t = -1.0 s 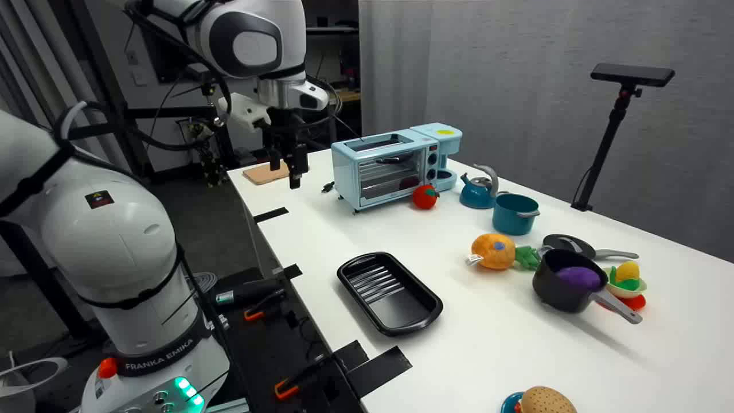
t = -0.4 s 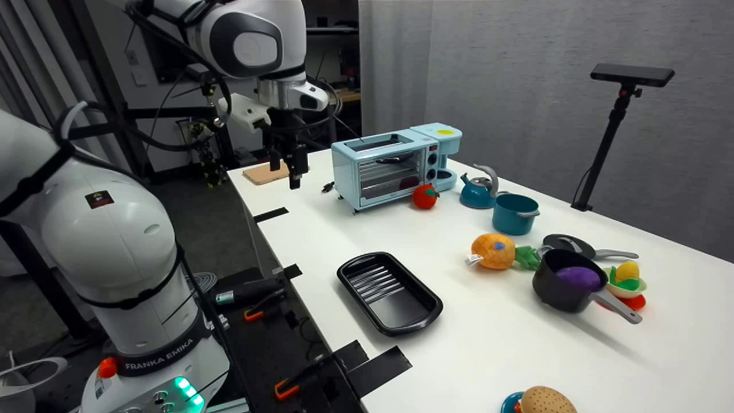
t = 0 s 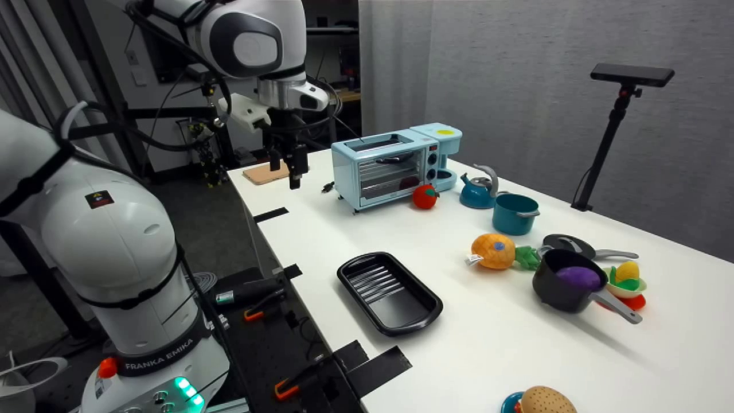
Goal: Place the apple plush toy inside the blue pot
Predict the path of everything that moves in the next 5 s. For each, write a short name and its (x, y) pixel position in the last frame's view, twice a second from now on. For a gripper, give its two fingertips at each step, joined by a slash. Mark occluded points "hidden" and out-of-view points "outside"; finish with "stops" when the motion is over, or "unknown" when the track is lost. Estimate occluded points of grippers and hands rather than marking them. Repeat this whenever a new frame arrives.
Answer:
robot gripper: (275, 170)/(295, 187) (275, 170)/(295, 187) (292, 168)/(312, 186) (314, 166)/(333, 185) (337, 165)/(356, 185) (366, 172)/(387, 190) (371, 171)/(392, 190) (373, 173)/(393, 192) (384, 174)/(405, 192) (399, 174)/(418, 190) (410, 178)/(427, 192)

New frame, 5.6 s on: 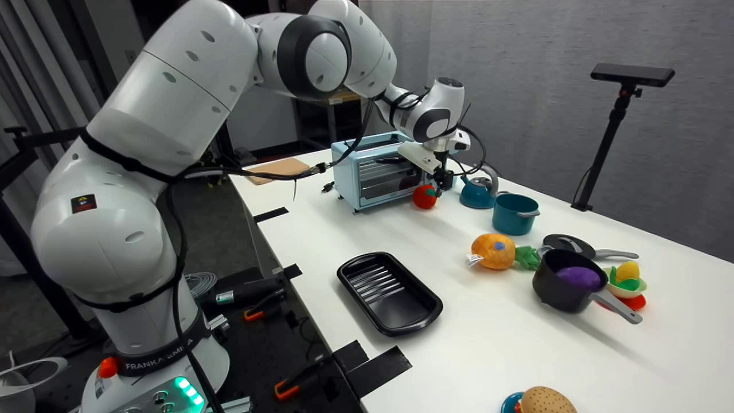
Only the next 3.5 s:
red apple plush toy: (424, 197) (433, 196) (442, 194) (460, 185) (480, 178) (492, 186) (505, 193) (512, 197)
robot gripper: (423, 184)/(438, 195) (431, 184)/(443, 193) (439, 184)/(449, 191) (458, 176)/(466, 181) (477, 167)/(486, 173) (488, 168)/(501, 176) (500, 169)/(515, 179) (506, 170)/(523, 180)

